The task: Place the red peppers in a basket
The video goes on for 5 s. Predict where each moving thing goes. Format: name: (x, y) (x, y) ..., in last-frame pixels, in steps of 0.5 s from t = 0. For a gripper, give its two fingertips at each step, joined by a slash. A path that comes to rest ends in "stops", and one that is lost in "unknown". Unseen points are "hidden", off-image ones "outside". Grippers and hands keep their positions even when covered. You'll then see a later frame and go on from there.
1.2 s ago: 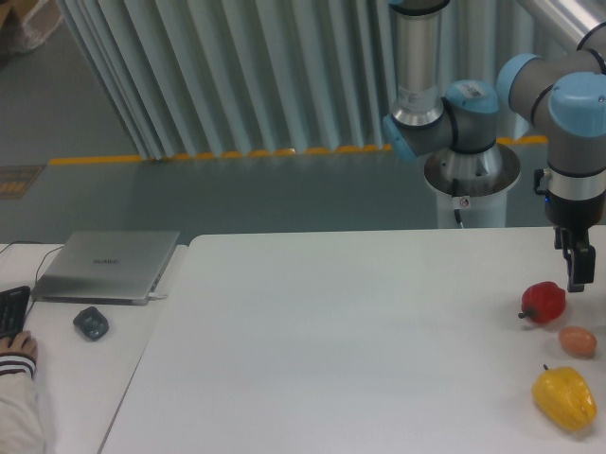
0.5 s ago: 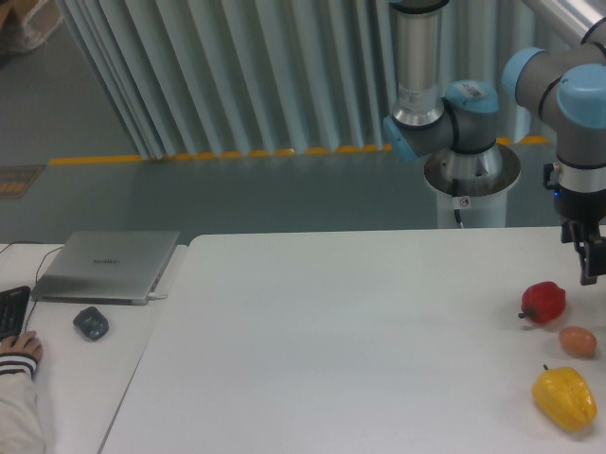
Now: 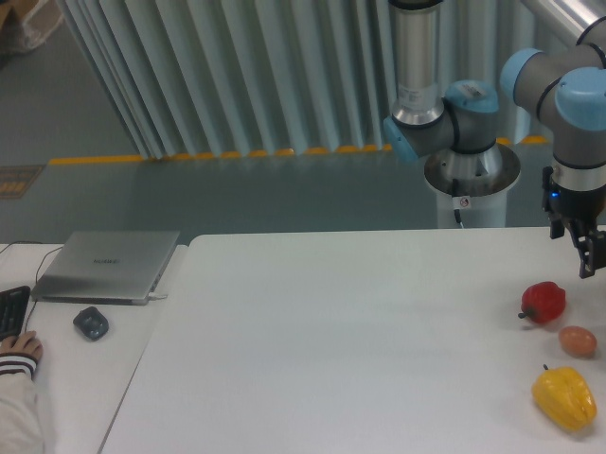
red bell pepper: (544, 302) (544, 302) (544, 302) (544, 302) (544, 302) (544, 302) (542, 302) (542, 295) (570, 271) hidden hidden
gripper: (586, 273)/(556, 238) (583, 271)/(553, 236) (575, 273)/(538, 241) (564, 301)/(522, 272) (574, 302)/(530, 273) (564, 307)/(521, 277) (564, 312)/(522, 282) (551, 311)/(530, 295) (570, 275)/(548, 260) outside outside

